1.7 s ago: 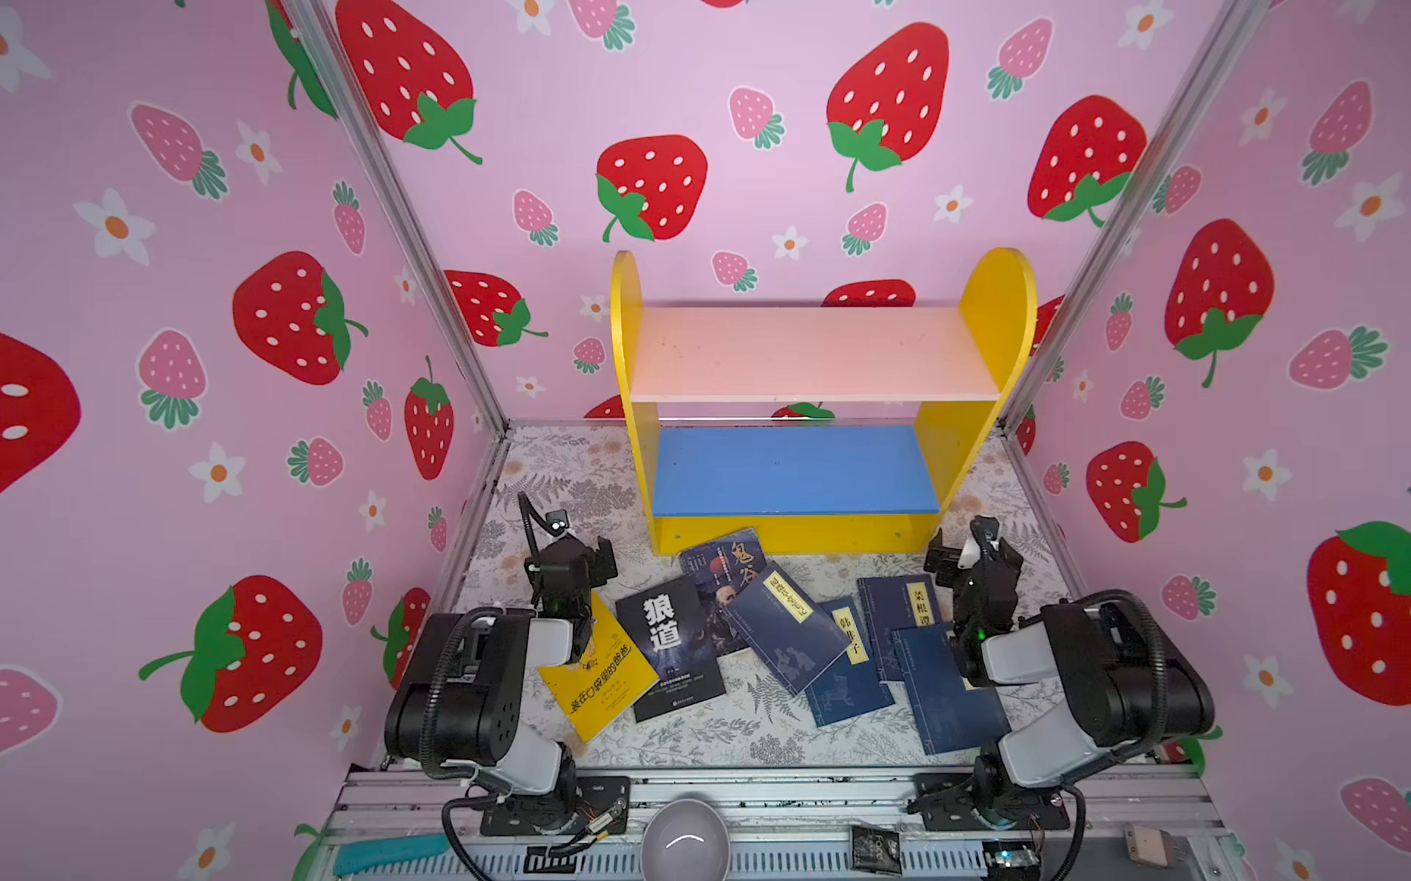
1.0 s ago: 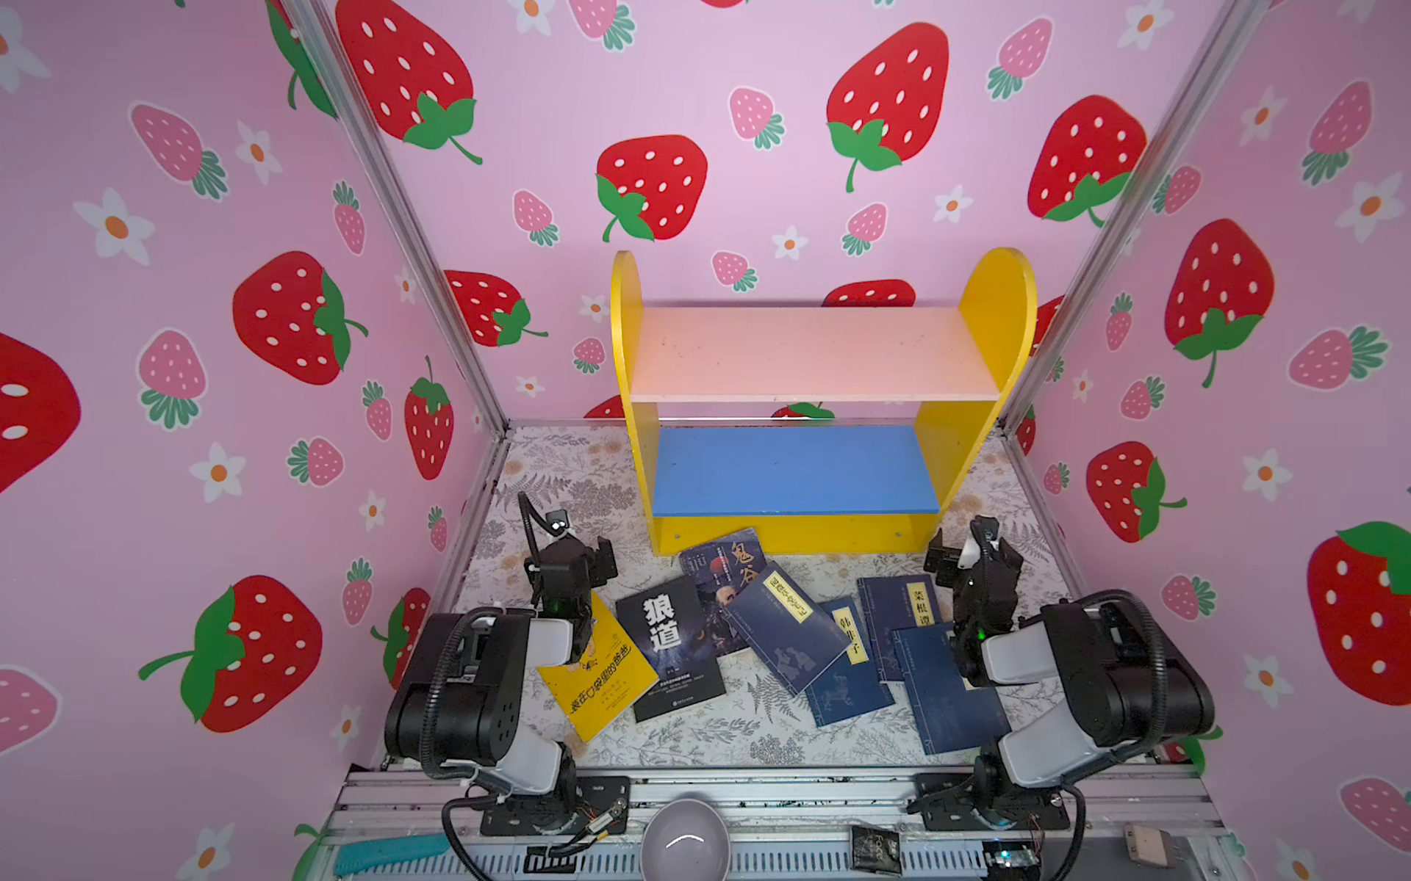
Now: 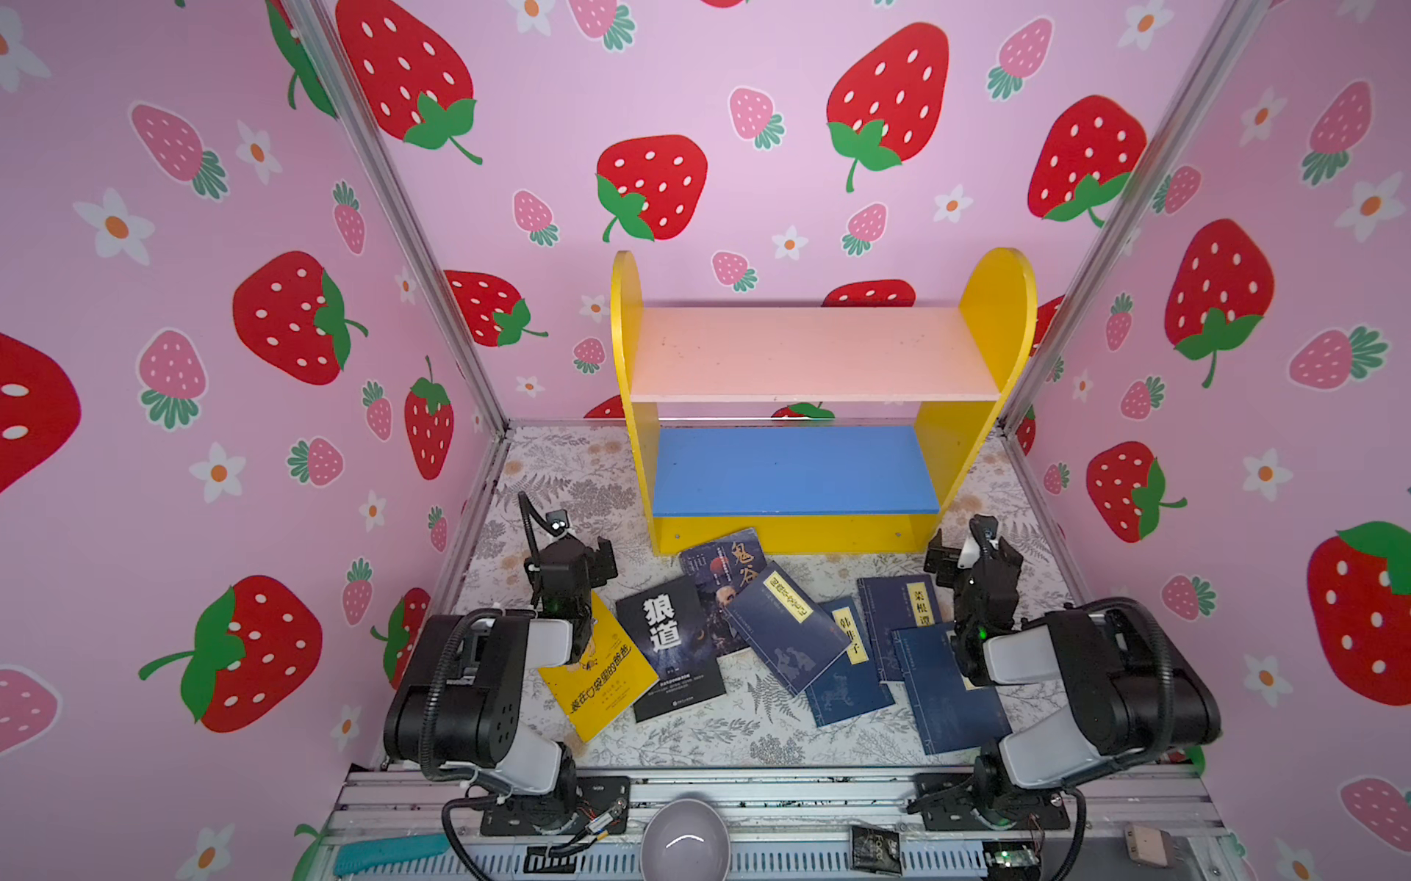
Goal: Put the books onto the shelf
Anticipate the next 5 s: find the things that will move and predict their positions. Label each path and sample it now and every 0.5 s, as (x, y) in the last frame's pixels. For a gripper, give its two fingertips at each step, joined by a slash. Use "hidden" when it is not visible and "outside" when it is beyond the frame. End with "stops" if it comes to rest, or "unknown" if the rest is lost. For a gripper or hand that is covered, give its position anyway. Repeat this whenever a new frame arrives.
yellow book: (591, 661) (591, 661) (591, 661) (591, 661) (591, 661) (591, 661) (591, 661) (591, 661) (594, 657) (620, 633) (641, 627)
robot's left gripper: (547, 551)/(599, 541) (553, 513)/(605, 492) (650, 618)/(690, 591) (537, 674)/(585, 627) (546, 699)/(579, 648) (568, 698)/(596, 648) (581, 665)/(610, 620) (535, 706)/(571, 653) (533, 731)/(567, 676) (583, 661)/(609, 614) (600, 644)/(623, 602)
robot's right gripper: (941, 532)/(998, 541) (887, 484)/(938, 484) (783, 554)/(821, 549) (680, 584)/(722, 564) (624, 630)/(652, 602) (609, 644)/(626, 628) (622, 630)/(635, 620) (642, 623)/(658, 611) (639, 630)/(656, 616) (640, 634)/(657, 622) (669, 629)/(681, 624)

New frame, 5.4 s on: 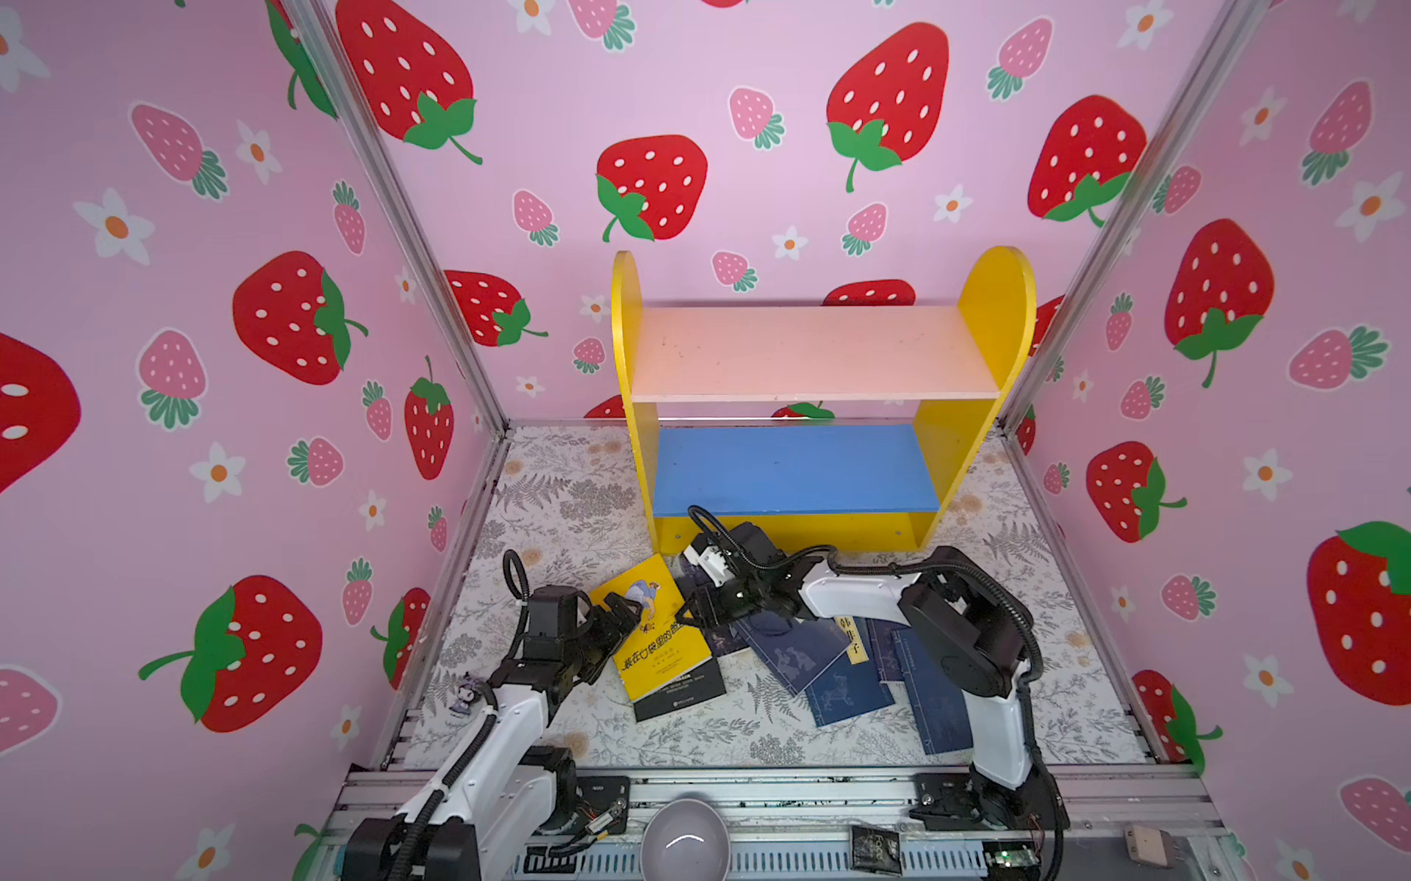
yellow book: (648, 626) (646, 614) (639, 606) (639, 610) (648, 551) (747, 468) (801, 363) (842, 353) (855, 360) (855, 370) (842, 396)
robot's left gripper: (611, 647)/(639, 608) (616, 635)/(641, 603) (627, 619)/(641, 598) (635, 623)/(637, 620) (645, 567)/(648, 563) (751, 484)/(756, 483) (789, 373)/(794, 372) (837, 371)/(841, 371) (852, 393)/(856, 392) (841, 393)/(864, 392) (714, 389)/(747, 386)
robot's right gripper: (676, 620)/(689, 617) (674, 609)/(682, 607) (666, 608)/(673, 605) (664, 604)/(679, 599) (728, 522)/(759, 514) (875, 492)/(901, 495) (903, 487)/(889, 484) (858, 457)/(839, 445) (869, 429)/(856, 422) (863, 423)/(861, 422) (864, 457)/(862, 455)

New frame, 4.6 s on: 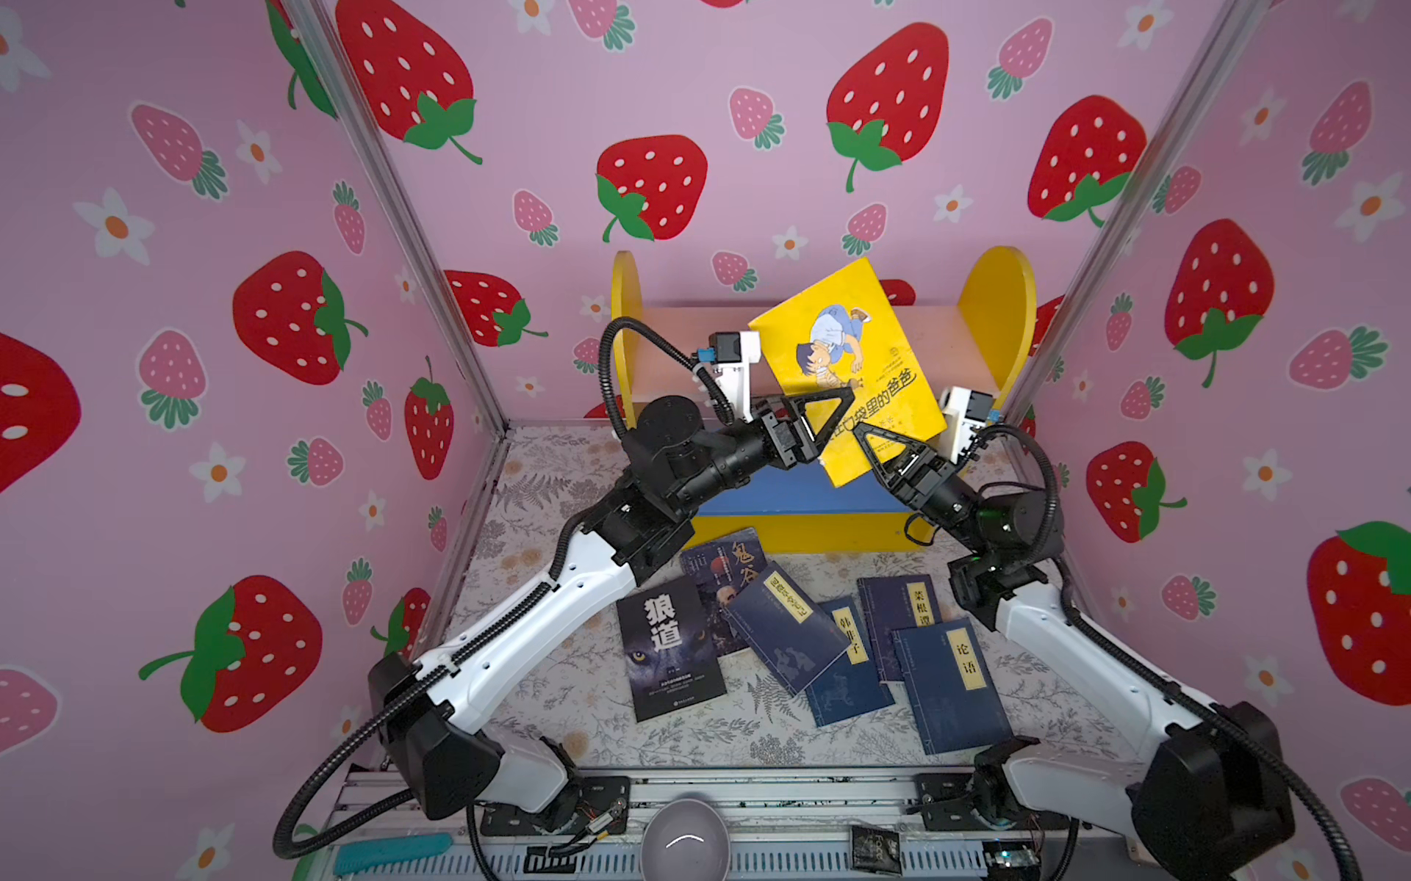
yellow book: (849, 372) (841, 403) (832, 422) (800, 459) (751, 501) (730, 472) (730, 464) (726, 468) (721, 469) stops
robot's left gripper: (820, 394)/(852, 393) (716, 397)/(748, 397) (738, 419)/(756, 421) (738, 452)/(741, 452) (687, 516)/(690, 513) (693, 488)/(697, 485) (696, 480)/(700, 477) (692, 476)/(710, 464) (650, 497)/(690, 475) (590, 548)/(635, 528) (590, 554)/(636, 533)
robot's right gripper: (859, 424)/(857, 424) (861, 464)/(859, 462) (863, 465)/(860, 463) (847, 479)/(843, 478) (814, 489)/(816, 496) (806, 474)/(814, 481) (775, 488)/(791, 491) (772, 488)/(788, 490) (765, 491)/(780, 493) (759, 488)/(777, 488) (752, 488)/(777, 485)

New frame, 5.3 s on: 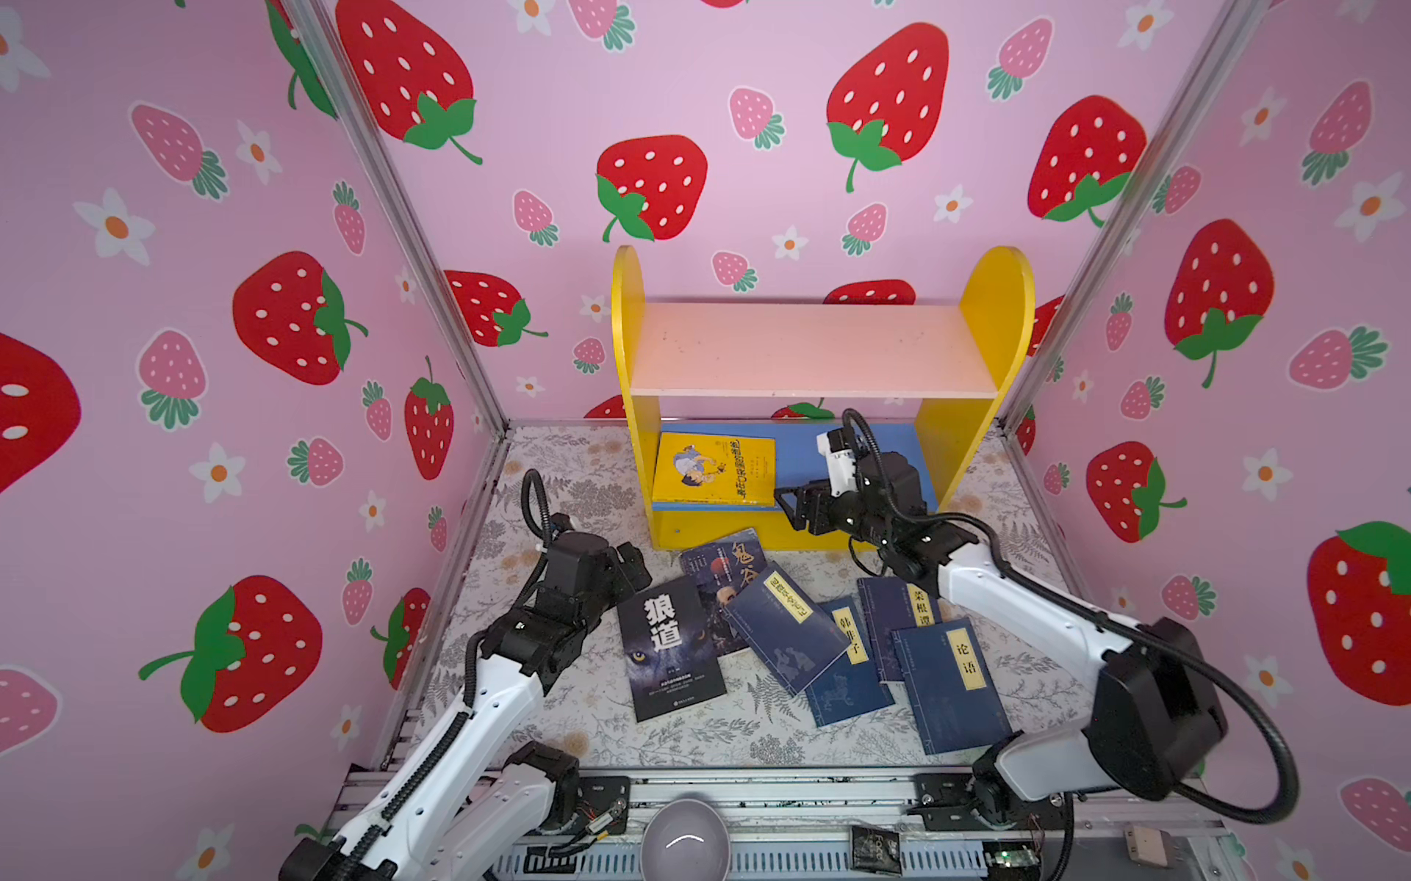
black book with white title: (670, 645) (670, 645) (672, 638) (674, 631) (667, 636) (669, 638) (688, 591) (724, 517) (754, 479) (774, 469) (778, 469)
robot's left gripper: (590, 580)/(638, 553) (605, 667)/(649, 633) (623, 661)/(661, 629) (635, 651)/(663, 621) (649, 627)/(664, 605) (656, 635)/(661, 629) (672, 589)/(676, 585) (722, 518)/(727, 515) (752, 462)/(757, 459) (762, 455)/(766, 452) (764, 458)/(769, 454)
robot's right gripper: (774, 494)/(806, 487) (739, 614)/(764, 604) (707, 619)/(719, 614) (694, 608)/(700, 606) (688, 620)/(694, 618) (688, 620)/(694, 618) (721, 539)/(743, 532) (810, 506)/(829, 512) (817, 517)/(821, 530) (796, 508)/(793, 521) (802, 498)/(800, 500)

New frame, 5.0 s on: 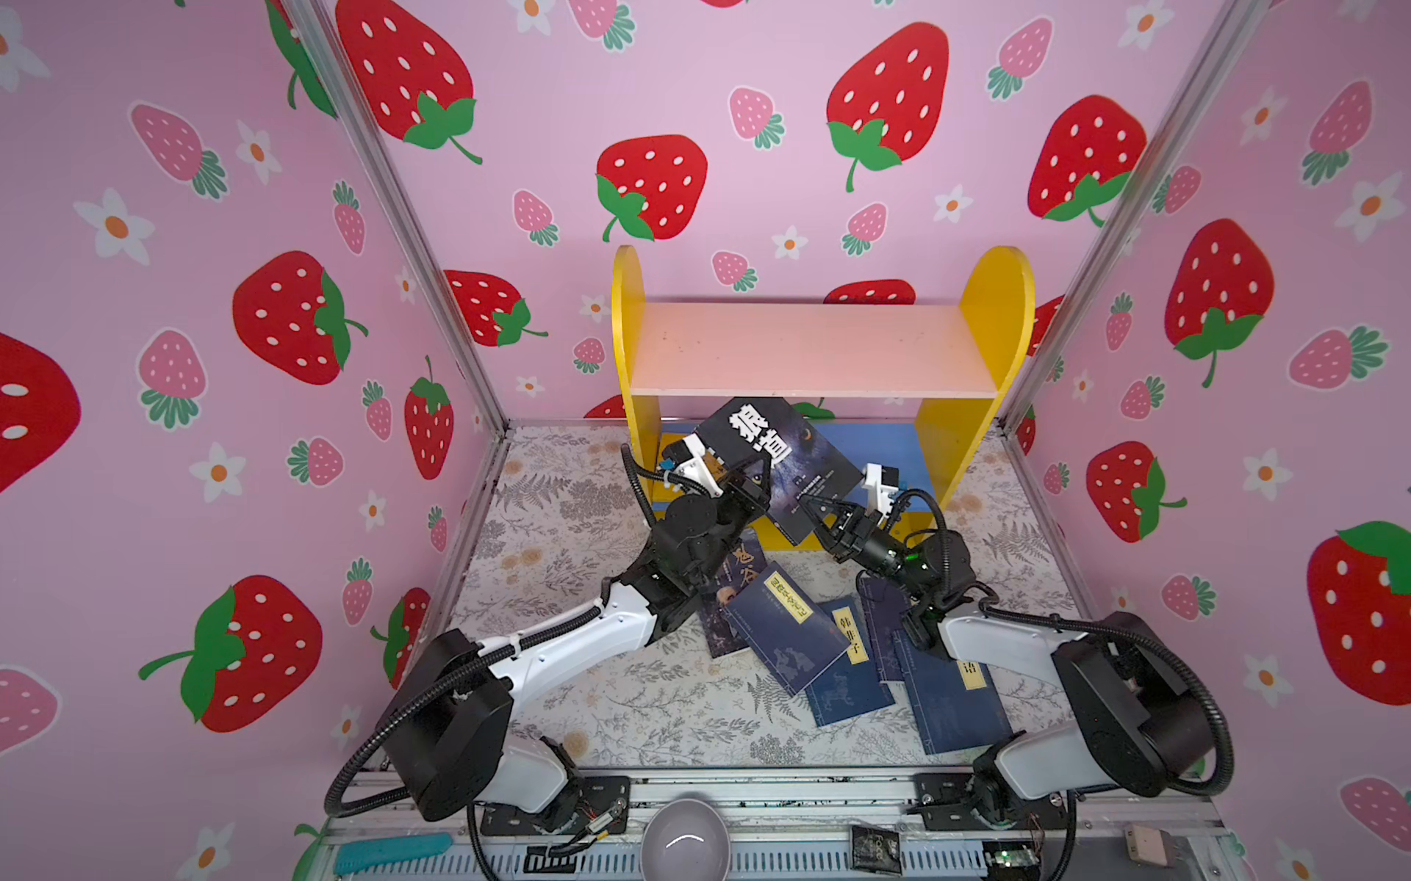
black book with white title: (778, 469) (765, 469) (757, 480) (744, 473) (739, 468) (737, 454) (736, 448) (734, 446) (726, 449) (716, 457) (713, 460)
robot's left gripper: (764, 458)/(769, 454) (690, 485)/(711, 465) (717, 491)/(723, 485) (713, 469)/(716, 465) (711, 471)/(715, 467) (713, 450)/(716, 446) (710, 450)/(715, 446) (708, 444)/(713, 441) (692, 456)/(710, 443) (631, 472)/(667, 443) (597, 525)/(637, 503)
robot's right gripper: (802, 498)/(800, 500) (800, 499)/(800, 501) (796, 508)/(796, 510) (794, 463)/(801, 470) (789, 467)/(804, 476) (782, 475)/(798, 483) (767, 471)/(782, 478) (764, 467)/(778, 474) (756, 470)/(769, 476) stops

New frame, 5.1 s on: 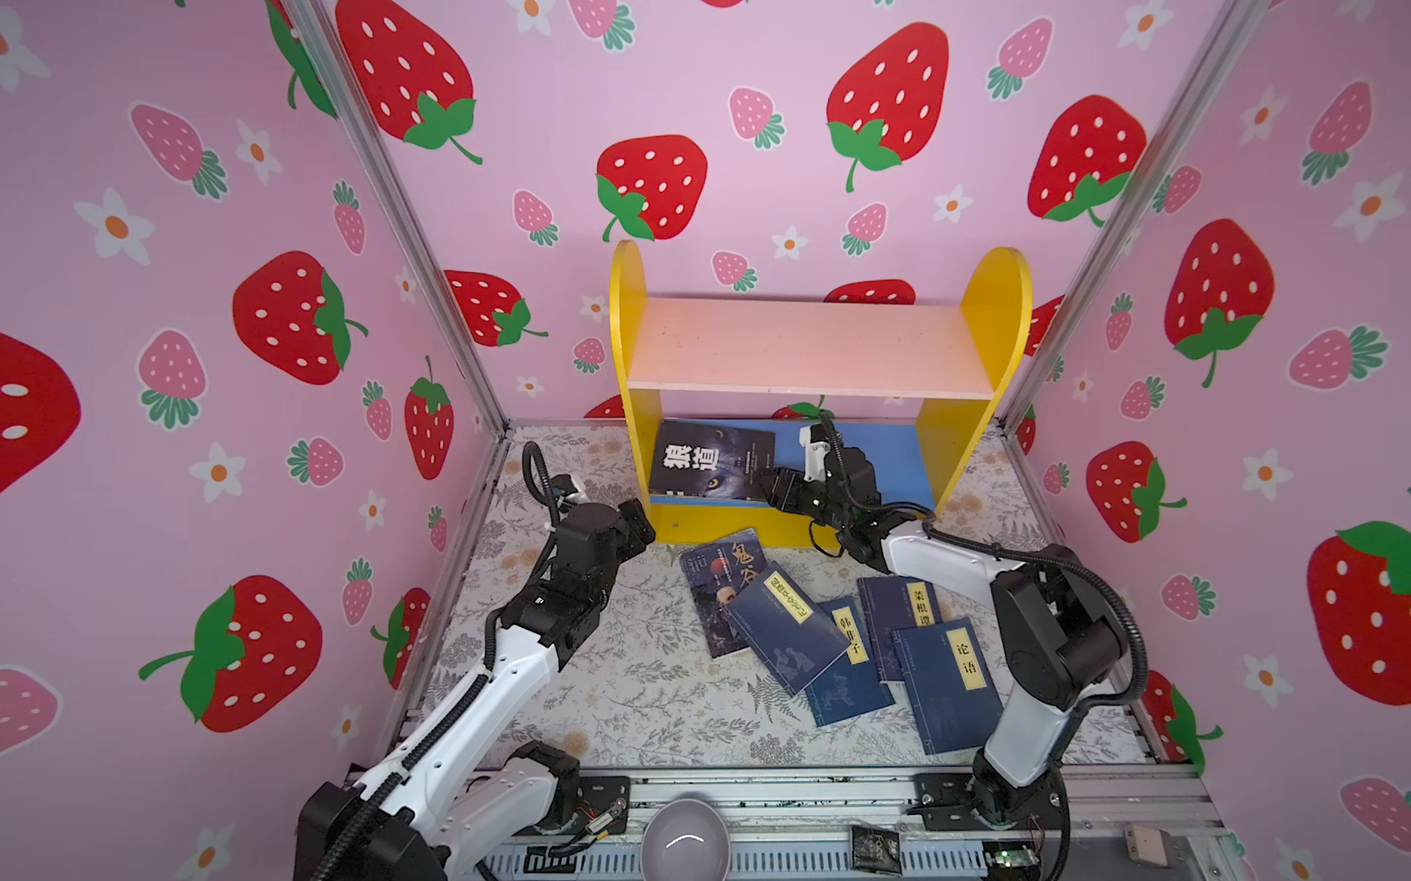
navy book with yellow label: (787, 628) (787, 628) (787, 628) (779, 627) (760, 624) (744, 608) (732, 582) (705, 491) (705, 461) (713, 451) (723, 449)
robot's left gripper: (596, 525)/(637, 503) (613, 522)/(652, 501) (638, 584)/(675, 565) (708, 639)/(744, 618) (751, 637)/(776, 613) (739, 623)/(748, 617) (731, 606)/(733, 605) (691, 489)/(693, 487) (701, 455)/(703, 453) (716, 452)/(718, 450) (734, 452)/(736, 450)
robot's right gripper: (756, 475)/(773, 479) (755, 479)/(773, 481) (772, 521)/(796, 514) (808, 609)/(825, 607) (782, 615)/(788, 614) (764, 598)/(771, 597) (768, 554)/(802, 549) (811, 496)/(834, 501) (786, 496)/(790, 506) (769, 484)/(765, 494) (758, 484)/(755, 493)

